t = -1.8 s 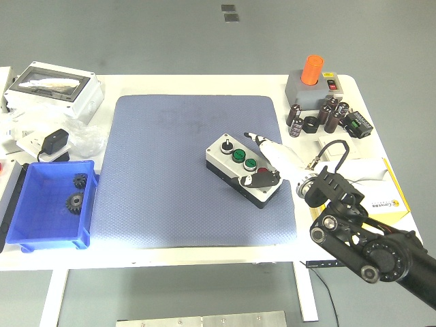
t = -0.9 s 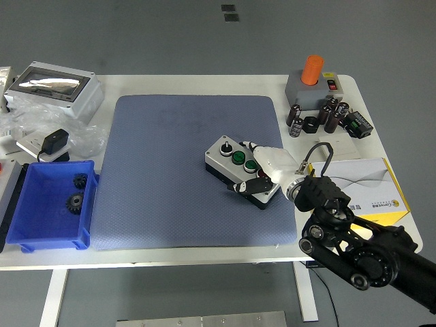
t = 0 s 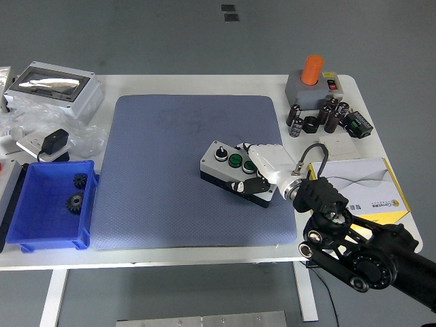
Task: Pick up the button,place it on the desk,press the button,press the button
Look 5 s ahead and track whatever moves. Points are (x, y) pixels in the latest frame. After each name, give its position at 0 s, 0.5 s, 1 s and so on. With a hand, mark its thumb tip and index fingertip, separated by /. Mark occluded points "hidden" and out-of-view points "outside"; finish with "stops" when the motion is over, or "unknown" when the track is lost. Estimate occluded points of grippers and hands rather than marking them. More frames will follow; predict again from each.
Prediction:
grey push-button control box: (239, 174) (219, 155) (199, 157) (195, 165) (196, 168) stops
white and black robot hand: (226, 185)/(236, 148) (211, 170)/(208, 129) (193, 174)/(184, 134) (189, 181)/(180, 143) (190, 184)/(181, 146) (190, 186)/(183, 148) (191, 185)/(184, 148) (192, 185)/(184, 148) (192, 186)/(183, 149) (191, 184)/(182, 144) (189, 182)/(180, 139)

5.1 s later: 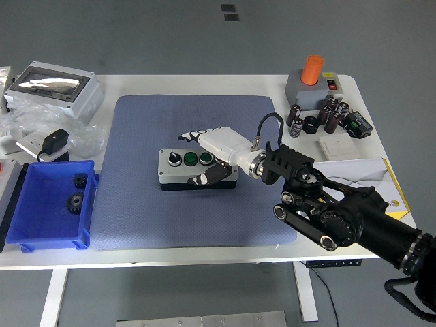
white and black robot hand: (188, 181)/(179, 138) (225, 138)/(225, 85) (234, 186)/(220, 151) (235, 159)/(219, 149) (236, 167)/(221, 154) (230, 146)/(215, 133) (230, 129)/(227, 95) (280, 112)/(296, 69) (354, 92)/(375, 61) (407, 87)/(420, 63) (420, 85)/(433, 61)

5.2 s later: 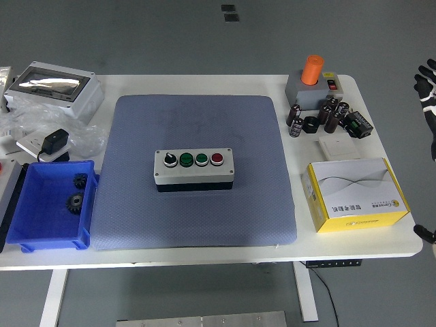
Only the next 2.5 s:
white and black robot hand: (417, 84)/(431, 60) (377, 87)/(384, 63) (359, 86)/(364, 63) (355, 94)/(353, 70) (353, 104)/(344, 81) (373, 96)/(364, 75)

